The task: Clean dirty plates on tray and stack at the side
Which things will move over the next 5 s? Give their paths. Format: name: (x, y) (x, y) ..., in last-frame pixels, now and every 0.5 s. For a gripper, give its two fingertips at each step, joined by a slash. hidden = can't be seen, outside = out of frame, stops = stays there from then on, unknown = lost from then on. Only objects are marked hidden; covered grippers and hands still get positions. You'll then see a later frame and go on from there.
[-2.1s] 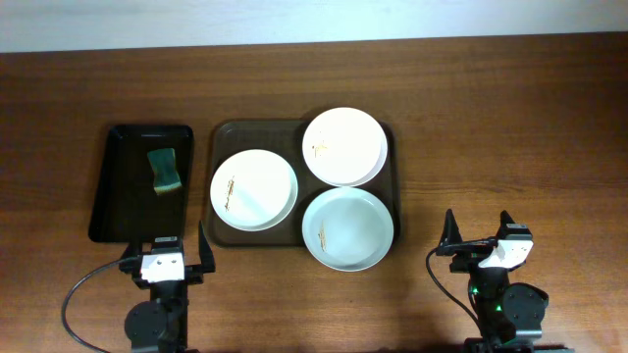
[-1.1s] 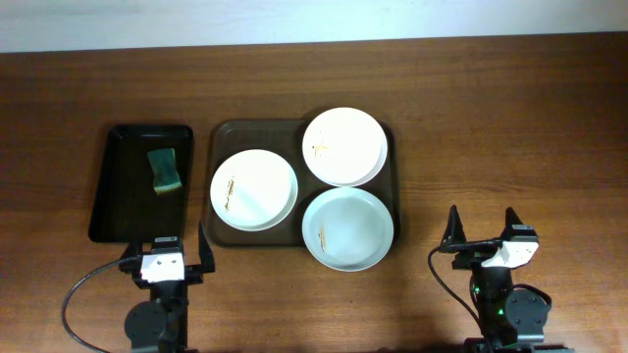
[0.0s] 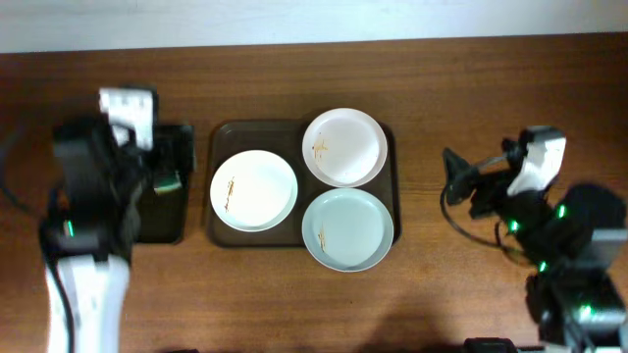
green and yellow sponge: (165, 171) (165, 171) (165, 171) (165, 171) (165, 171) (166, 165) (167, 157) (206, 165) (247, 181) (242, 199) (213, 173)
robot's left gripper: (129, 119)/(188, 124) (157, 117)/(207, 118) (118, 141)/(167, 123) (128, 151)/(173, 133) (143, 144)/(166, 135) (156, 174)/(169, 168) (167, 170)/(167, 170) (226, 176)/(226, 176) (251, 178)/(251, 178) (246, 201)/(246, 201) (214, 169)/(214, 169)
robot's right gripper: (444, 149)/(497, 139) (420, 109)/(459, 109) (287, 170)/(316, 169) (286, 182)/(299, 182) (292, 186)/(292, 186) stops

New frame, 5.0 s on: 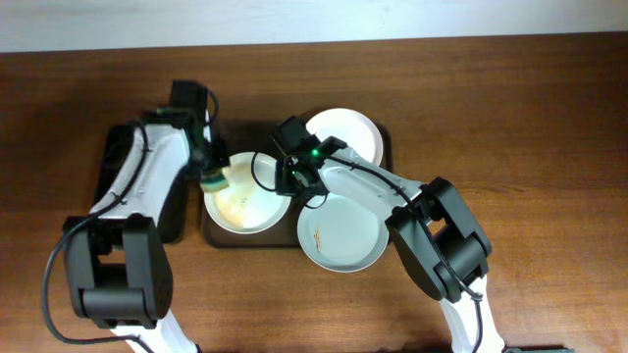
green and yellow sponge: (213, 173) (193, 162) (175, 152) (166, 148) (159, 144) (160, 143) (160, 143) (164, 142) (179, 139) stops
cream white plate: (247, 192) (251, 184) (256, 172) (273, 146) (287, 128) (326, 136) (454, 134) (452, 170) stops
pale blue plate: (342, 230) (342, 230) (341, 230) (341, 230) (341, 230) (341, 230) (341, 230) (341, 230) (340, 230) (328, 224) (288, 208)
robot's left gripper: (214, 169)/(214, 169) (199, 149)/(199, 149) (166, 145)/(166, 145) (157, 137)/(157, 137) (158, 136)/(158, 136) (159, 136)/(159, 136) (159, 136)/(159, 136) (159, 136)/(159, 136) (178, 131)/(178, 131) (178, 129)/(178, 129) (179, 136)/(179, 136)
robot's right gripper: (288, 187)/(290, 187) (284, 187)/(287, 187) (307, 152)/(308, 152) (313, 129)/(313, 129) (310, 131)/(311, 131) (368, 123)/(369, 123) (506, 155)/(506, 155) (470, 176)/(493, 187) (376, 219)/(394, 223) (374, 235)/(374, 235) (310, 196)/(310, 196)

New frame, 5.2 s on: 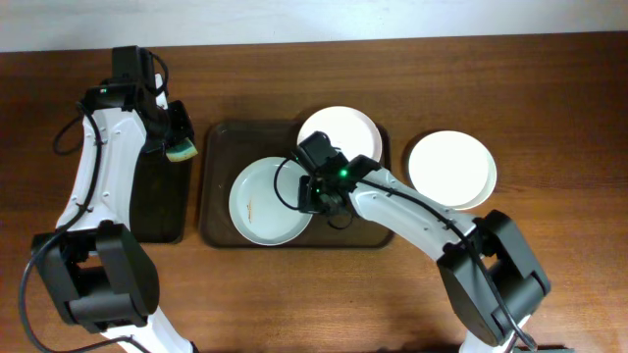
green and yellow sponge: (180, 143) (201, 160) (227, 172) (250, 181) (256, 159) (256, 142) (237, 143) (228, 147) stops
pale blue plate: (272, 201) (270, 196) (267, 192) (267, 196) (267, 193) (268, 192) (273, 203) (310, 159) (327, 132) (407, 126) (450, 151)
robot's left gripper: (179, 136)/(179, 136) (211, 152)/(211, 152) (228, 169)/(228, 169) (259, 195)/(259, 195) (233, 184)/(233, 184) (258, 154)/(258, 154) (247, 137)/(247, 137) (226, 144)/(226, 144) stops
robot's right gripper: (313, 202)/(313, 202) (300, 195)/(312, 197) (309, 198)/(309, 198) (309, 200)/(309, 200) (305, 200)/(305, 200) (308, 200)/(308, 200) (310, 207)/(310, 207) (377, 153)/(378, 153) (357, 141)/(357, 141) (418, 126)/(418, 126) (501, 165)/(502, 166)

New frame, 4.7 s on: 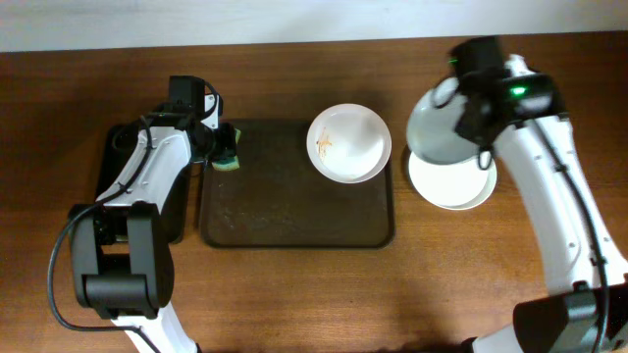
green and yellow sponge: (226, 149) (226, 149) (226, 149) (226, 149) (226, 149) (239, 157) (255, 167) (271, 177) (267, 175) (260, 173) (254, 174)
pale blue plate: (447, 124) (451, 169) stops
pale pink plate: (349, 143) (349, 143) (348, 143) (319, 178) (313, 185) (303, 185) (291, 185) (279, 184) stops
robot's left gripper: (226, 147)/(226, 147) (226, 147)/(226, 147) (226, 147)/(226, 147) (226, 147)/(226, 147) (226, 147)/(226, 147) (240, 144)/(240, 144) (245, 157)/(245, 157) (276, 178)/(276, 178) (246, 163)/(246, 163) (273, 177)/(273, 177) (258, 172)/(258, 172)
robot's right gripper: (495, 134)/(495, 134) (479, 171)/(505, 186) (381, 166)/(387, 169) (349, 196)/(359, 198) (347, 174)/(361, 171) (347, 181)/(347, 181) (317, 189)/(317, 189) stops

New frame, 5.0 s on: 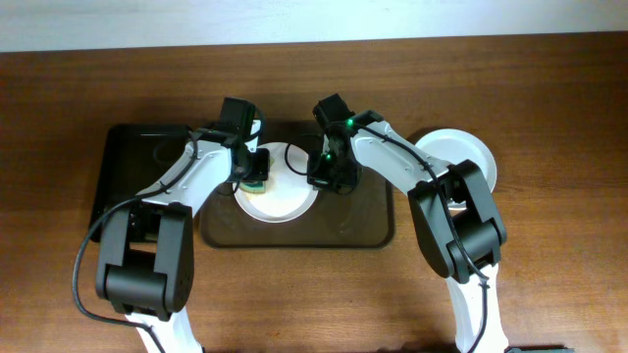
green and yellow sponge: (254, 174) (256, 178) (254, 176) (257, 160) (241, 147) (229, 144) (227, 145) (225, 146) (223, 146) (192, 146) (180, 163)
pale pink plate: (276, 182) (276, 182) (276, 182) (276, 184) (317, 168) (459, 123) (428, 118) (390, 95) (439, 128) (446, 159) (447, 159)
robot's left gripper: (258, 172)/(258, 172) (252, 167)/(252, 167) (271, 168)/(271, 168) (269, 184)/(269, 184) (229, 143)/(229, 143) (228, 143)/(228, 143) (227, 144)/(227, 144) (225, 144)/(225, 144) (223, 144)/(223, 144) (194, 142)/(194, 142) (156, 163)/(156, 163)
robot's right gripper: (316, 188)/(316, 189) (316, 188)/(316, 189) (316, 189)/(316, 189) (316, 189)/(316, 189) (340, 179)/(340, 179) (491, 145)/(491, 145) (455, 135)/(455, 135) (418, 113)/(418, 113) (486, 137)/(486, 137) (480, 175)/(495, 182) (438, 150)/(479, 166)

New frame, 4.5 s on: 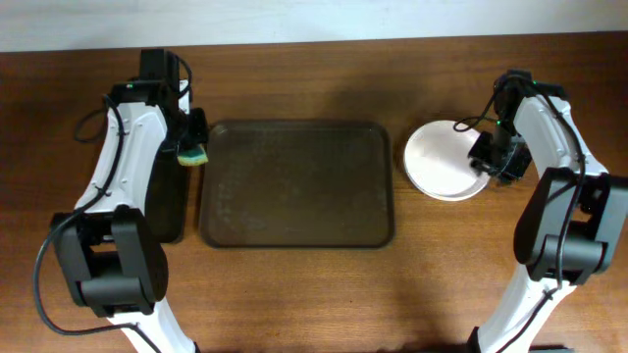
green and yellow sponge: (192, 146) (180, 163) (168, 180) stops
robot's left gripper: (194, 142)/(194, 142) (156, 163)/(156, 163) (140, 176)/(184, 166) (161, 119)/(204, 103) (163, 119)/(206, 103) (163, 119)/(206, 102) (163, 119)/(206, 102) (160, 110)/(207, 97) (117, 158)/(180, 151) (132, 228)/(186, 216) (141, 228)/(195, 222)
robot's right gripper: (480, 175)/(495, 182) (438, 150)/(479, 166) (424, 150)/(467, 163) (496, 137)/(563, 152) (498, 142)/(566, 149) (463, 199)/(517, 200) (447, 211)/(496, 212) stops

